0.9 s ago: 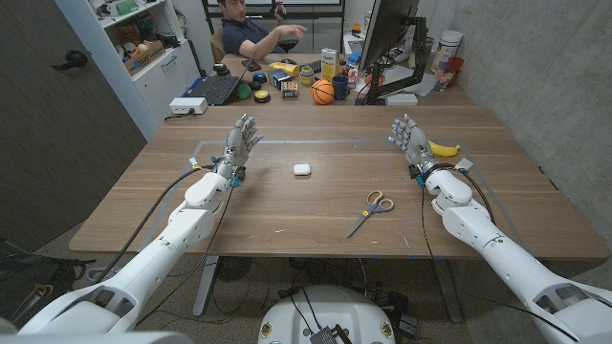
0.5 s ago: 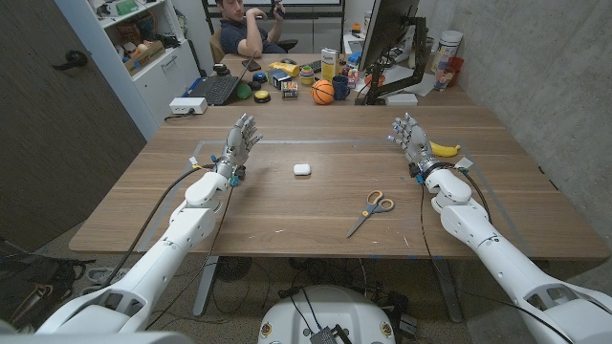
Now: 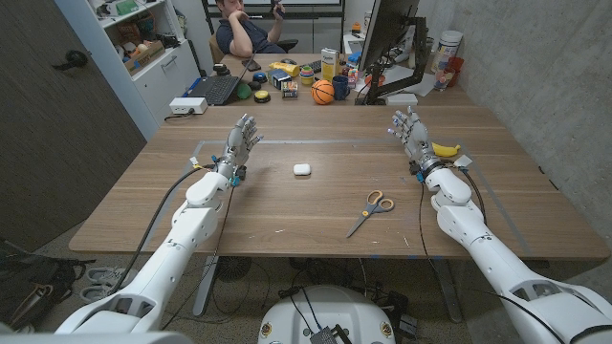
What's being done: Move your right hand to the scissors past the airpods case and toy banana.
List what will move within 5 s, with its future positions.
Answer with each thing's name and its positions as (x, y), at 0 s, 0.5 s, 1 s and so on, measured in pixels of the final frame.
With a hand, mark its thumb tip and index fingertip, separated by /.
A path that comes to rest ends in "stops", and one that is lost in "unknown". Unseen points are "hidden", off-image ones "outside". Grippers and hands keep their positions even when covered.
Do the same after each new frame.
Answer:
right robot hand: (388, 131)/(396, 113) (386, 122)/(392, 104) (393, 118)/(395, 98) (393, 118)/(390, 98) (385, 124)/(377, 106) (371, 129)/(362, 117) (358, 155)/(349, 129) (358, 173)/(345, 146) (362, 189)/(344, 159) (370, 198)/(349, 168) (374, 206)/(353, 177)
human hand on the left: (241, 16)/(245, 14) (230, 11)/(236, 9) stops

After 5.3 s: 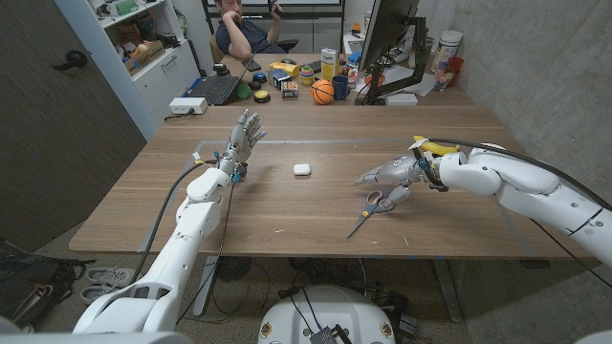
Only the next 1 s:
human hand on the left: (229, 15)/(235, 12) (229, 15)/(235, 12) (290, 28)/(296, 23)

